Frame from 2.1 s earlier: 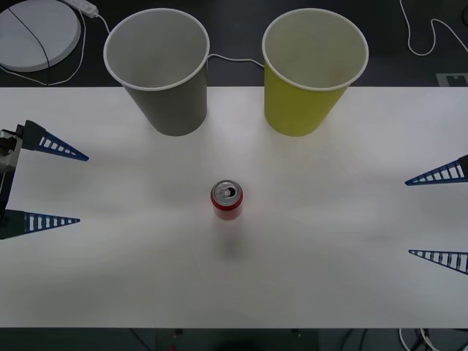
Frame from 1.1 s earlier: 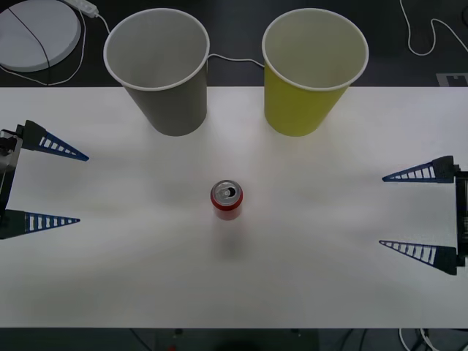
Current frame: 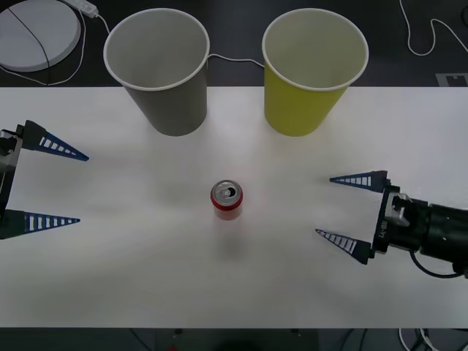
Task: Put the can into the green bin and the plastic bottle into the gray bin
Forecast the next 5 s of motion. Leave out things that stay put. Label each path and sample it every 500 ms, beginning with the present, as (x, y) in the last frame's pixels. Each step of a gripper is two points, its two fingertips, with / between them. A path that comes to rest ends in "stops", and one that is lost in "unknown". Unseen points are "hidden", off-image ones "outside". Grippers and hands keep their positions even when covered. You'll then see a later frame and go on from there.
red soda can: (227, 200) (227, 200) (227, 200) (227, 200) (227, 200) (227, 200) (227, 200) (227, 201) (236, 199) (257, 198) (299, 189)
robot's right gripper: (320, 231)/(332, 183) (290, 227)/(306, 184) (261, 224)/(279, 183) (239, 226)/(258, 184) (223, 227)/(242, 187) (209, 224)/(230, 184) (209, 215)/(224, 188) (214, 206)/(219, 196) (221, 203)/(226, 193) (242, 204)/(246, 194) (282, 195)/(286, 185)

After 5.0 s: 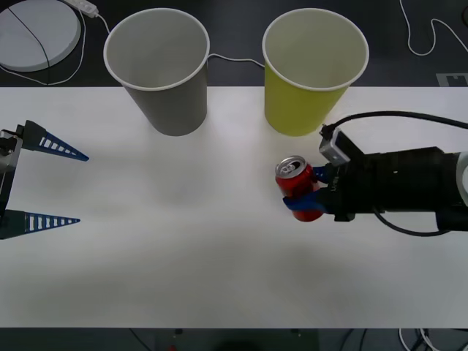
red soda can: (299, 189) (368, 167) (418, 122) (412, 69) (372, 28) (339, 11) (321, 23) (300, 64) (291, 87) hidden hidden
robot's right gripper: (282, 195)/(286, 185) (348, 176)/(353, 168) (394, 135)/(400, 126) (401, 80)/(407, 72) (355, 38)/(363, 30) (317, 21)/(324, 12) (313, 23)/(328, 2) (326, 30)/outside (362, 36)/outside (400, 97)/(402, 41) (430, 164)/(419, 102)

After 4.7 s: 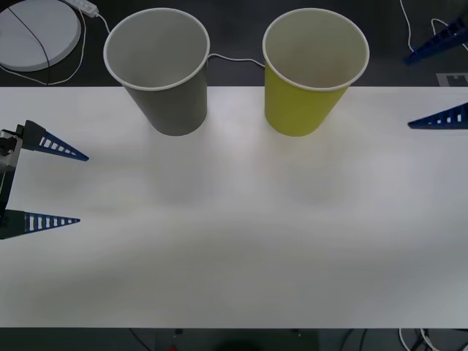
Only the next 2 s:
robot's right gripper: (411, 120)/(405, 62) (436, 186)/(426, 122) (451, 233)/(439, 166) (439, 246)/(432, 180) (439, 249)/(431, 184)

